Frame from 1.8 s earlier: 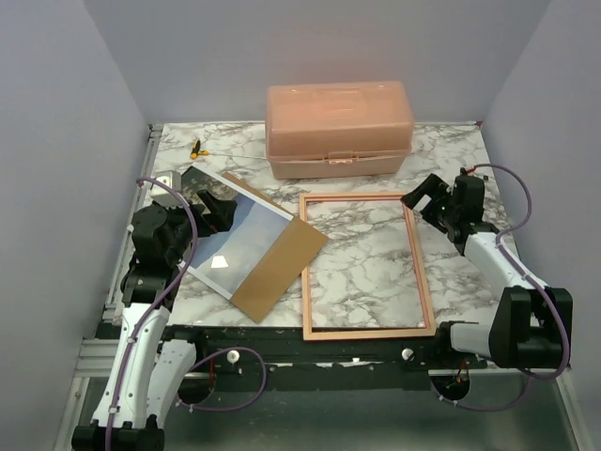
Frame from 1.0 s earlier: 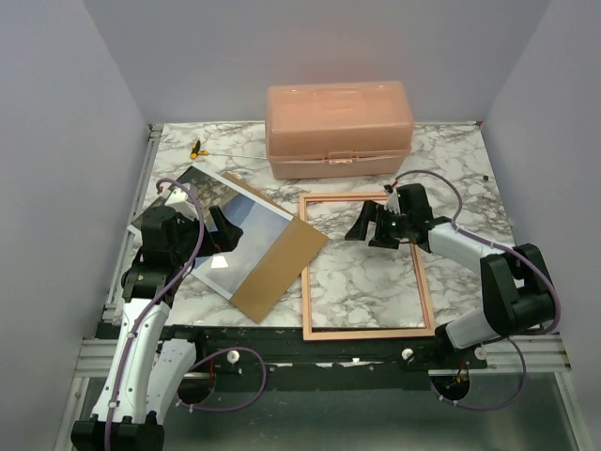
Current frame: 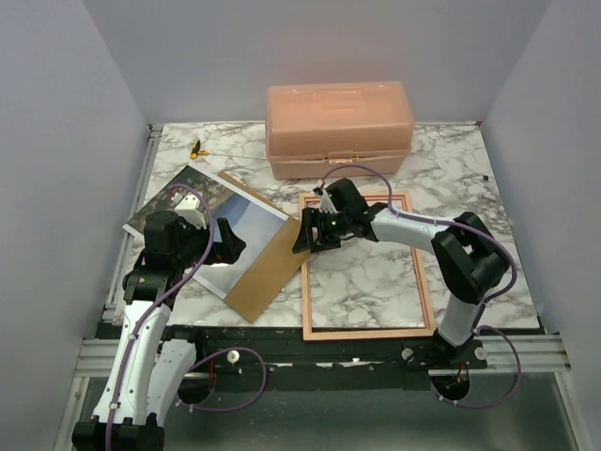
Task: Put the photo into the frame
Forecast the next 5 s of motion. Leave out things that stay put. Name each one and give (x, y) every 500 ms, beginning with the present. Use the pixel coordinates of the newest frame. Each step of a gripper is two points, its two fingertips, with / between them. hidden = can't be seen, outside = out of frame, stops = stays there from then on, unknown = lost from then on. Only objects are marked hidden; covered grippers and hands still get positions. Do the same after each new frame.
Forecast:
wooden picture frame: (362, 261) (362, 261) (362, 261) (362, 261) (363, 259) (371, 248) (378, 244) (380, 243) (380, 243) (380, 243) (387, 244)
robot's right gripper: (294, 250)/(311, 250) (295, 261)/(315, 259) (350, 236)/(371, 240) (403, 231)/(425, 240) (413, 246)/(422, 249) (424, 235)/(433, 237) (428, 226)/(442, 229) (420, 215)/(448, 223) (342, 238)/(373, 241) (306, 256)/(330, 255) (329, 257)/(340, 257)

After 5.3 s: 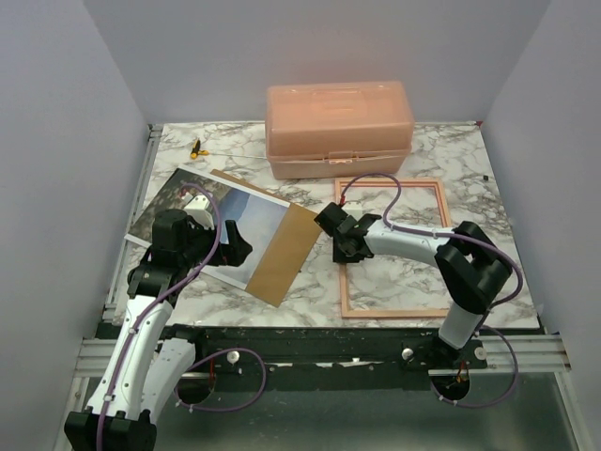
robot's left gripper: (221, 243)/(251, 247) (222, 243)/(252, 247) (222, 243)/(252, 247) (222, 243)/(252, 247) (221, 245)/(251, 246) (225, 261)/(250, 250) (215, 249)/(246, 242) (206, 239)/(239, 236) (213, 243)/(246, 242) (219, 245)/(252, 247) (219, 246)/(252, 247)
robot's right gripper: (342, 258)/(347, 258) (345, 259)/(351, 259) (337, 258)/(342, 258) (331, 259)/(338, 259) (317, 258)/(343, 258) (325, 264)/(356, 265) (306, 264)/(335, 265) (277, 233)/(305, 235) (287, 214)/(311, 222) (280, 202)/(300, 212) (276, 204)/(291, 215)

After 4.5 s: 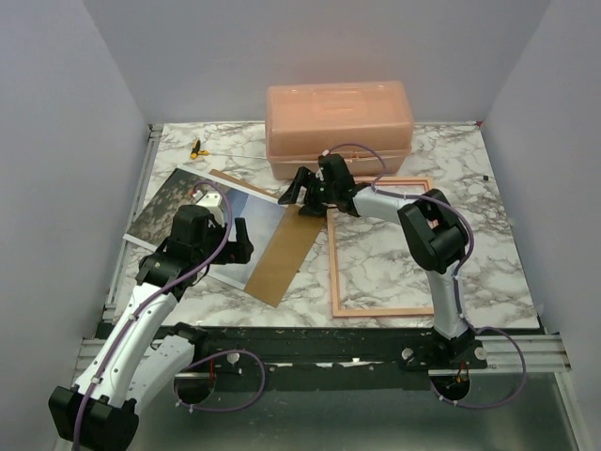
robot's left gripper: (219, 245)/(252, 247) (219, 246)/(252, 247) (220, 249)/(253, 249) (225, 264)/(257, 257) (234, 293)/(257, 278) (239, 288)/(253, 270) (230, 285)/(244, 270) (214, 271)/(237, 257) (206, 271)/(233, 257) (219, 275)/(244, 263) (231, 269)/(255, 259)
robot's right gripper: (280, 202)/(299, 212) (276, 204)/(291, 216) (279, 207)/(294, 218) (280, 228)/(297, 236) (264, 254)/(284, 259) (262, 247)/(283, 252) (261, 253)/(281, 260) (257, 253)/(276, 261) (266, 252)/(289, 257) (268, 248)/(291, 255) (273, 241)/(294, 250)

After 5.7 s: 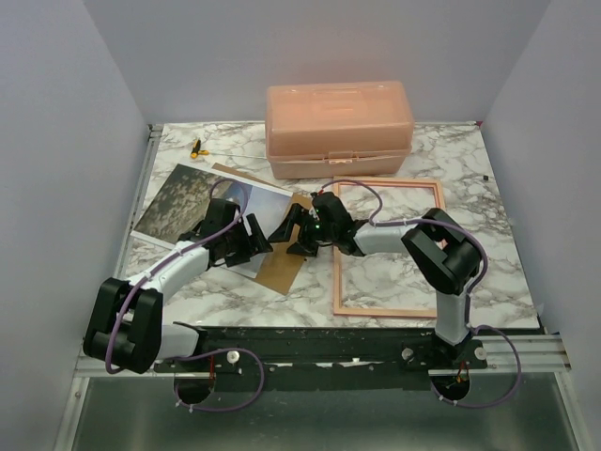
brown backing board: (250, 227) (251, 227) (254, 226) (254, 226) (254, 226) (254, 226) (254, 226) (253, 233) (253, 240) stops
robot's left gripper: (250, 258)/(271, 248) (247, 260)/(268, 250) (253, 255)/(273, 245) (257, 252)/(275, 243) (259, 250)/(276, 242) (259, 250)/(276, 242) (260, 250)/(276, 242) (256, 256)/(276, 247) (253, 259)/(272, 250) stops
robot's right gripper: (270, 240)/(288, 251) (291, 219)/(309, 231) (290, 198)/(310, 207) (291, 187)/(308, 195) (292, 187)/(304, 193) (291, 182)/(301, 188) (292, 183)/(303, 192) (290, 192)/(304, 200) (296, 207)/(310, 216) (303, 205)/(318, 214) (296, 204)/(308, 213)

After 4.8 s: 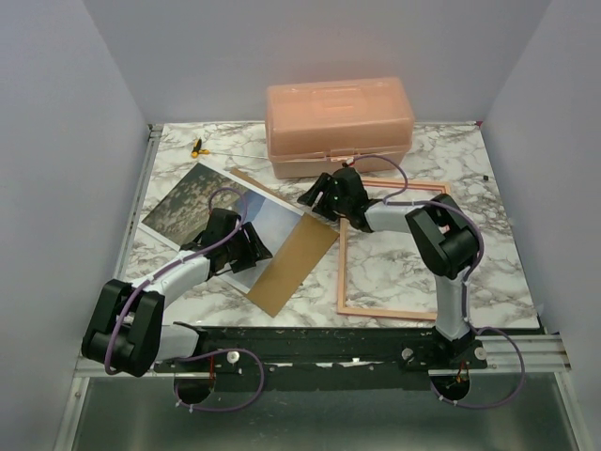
clear plastic sheet: (223, 223) (222, 223) (220, 224) (220, 224) (220, 224) (220, 224) (220, 224) (220, 224) (234, 232) (259, 247) (281, 262)
robot's left gripper: (255, 262)/(270, 254) (255, 261)/(270, 254) (256, 260)/(271, 252) (258, 258)/(272, 251) (258, 258)/(272, 251) (259, 258)/(273, 251) (263, 257)/(277, 251) (267, 257)/(281, 250) (257, 254)/(280, 247) (245, 243)/(269, 236) (252, 254)/(275, 246)
robot's right gripper: (300, 201)/(314, 210) (298, 206)/(307, 216) (296, 207)/(303, 216) (294, 205)/(303, 214) (293, 201)/(304, 211) (297, 195)/(308, 205) (290, 194)/(298, 204) (293, 207)/(294, 209) (300, 218)/(300, 218) (334, 231)/(334, 231) (377, 251)/(389, 262)

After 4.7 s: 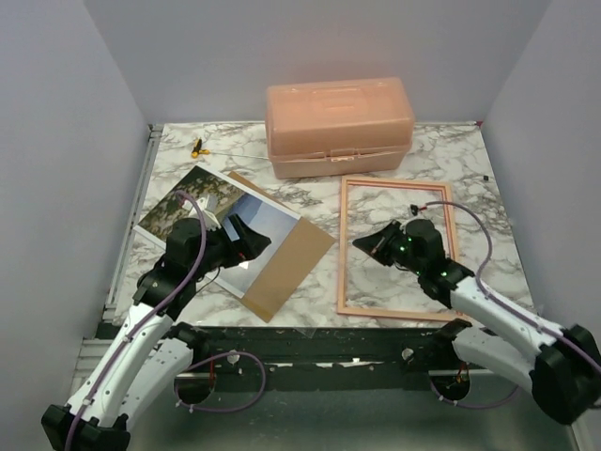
clear plastic sheet: (277, 257) (283, 264) (287, 269) (287, 269) (286, 268) (285, 267) (285, 267) (295, 272) (316, 279) stops
robot's left gripper: (246, 246)/(269, 239) (251, 261)/(275, 253) (246, 290)/(268, 281) (250, 293)/(271, 284) (259, 289)/(279, 280) stops
robot's right gripper: (357, 240)/(357, 240) (380, 257)/(400, 275) (361, 233)/(390, 243) (341, 235)/(368, 243) (343, 246)/(369, 254) (354, 233)/(380, 242) (342, 227)/(365, 234) (349, 253)/(370, 261) (357, 258)/(382, 267) (343, 251)/(363, 260) (344, 256)/(349, 259)

